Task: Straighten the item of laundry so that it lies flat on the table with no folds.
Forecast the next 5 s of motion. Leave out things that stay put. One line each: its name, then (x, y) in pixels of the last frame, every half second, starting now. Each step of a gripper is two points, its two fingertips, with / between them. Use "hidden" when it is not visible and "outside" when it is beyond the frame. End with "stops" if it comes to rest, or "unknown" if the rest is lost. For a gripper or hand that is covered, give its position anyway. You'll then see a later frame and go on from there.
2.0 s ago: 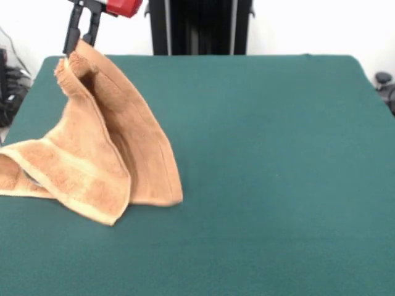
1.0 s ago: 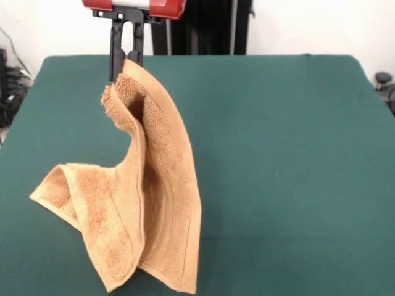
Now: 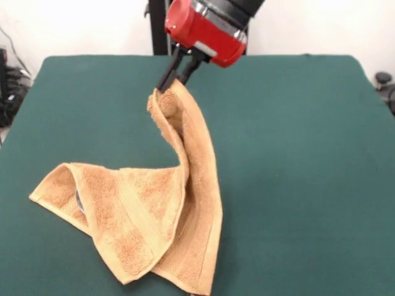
orange towel: (151, 202) (125, 186) (124, 179) (123, 160) (125, 131) (137, 111) (146, 125) (144, 127) (144, 127) (146, 131) (146, 131)
gripper: (166, 93)/(166, 93) (150, 91)/(150, 91) (112, 80)/(112, 80) (137, 92)/(137, 92) (158, 57)/(158, 57) (177, 12)/(177, 12) (179, 2)/(179, 2) (168, 51)/(168, 51) (162, 57)/(162, 57) (172, 63)/(172, 63) (179, 84)/(179, 84)

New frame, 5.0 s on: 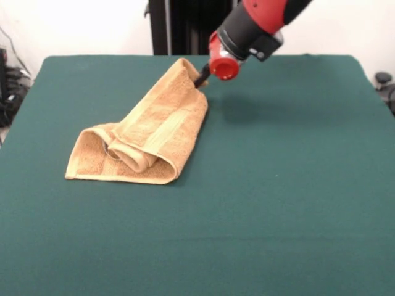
orange towel: (146, 131) (147, 131) (148, 134) (149, 134) (150, 133) (163, 127) (174, 125) (188, 119) (196, 118) (197, 120) (200, 118)
gripper: (193, 84)/(193, 84) (194, 86)/(194, 86) (202, 96)/(202, 96) (217, 106)/(217, 106) (227, 108)/(227, 108) (256, 112)/(256, 112) (272, 112)/(272, 112) (289, 107)/(289, 107) (297, 104)/(297, 104) (299, 109)/(295, 99) (303, 104)/(298, 94)

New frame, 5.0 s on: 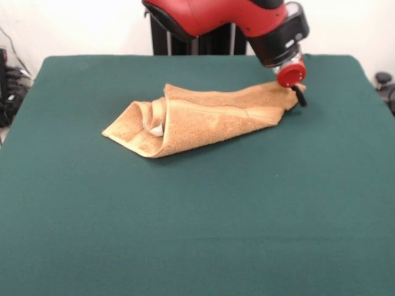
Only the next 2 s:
gripper: (302, 107)/(297, 96) (299, 99)/(293, 89) (278, 90)/(272, 80) (234, 84)/(229, 74) (183, 73)/(180, 62)

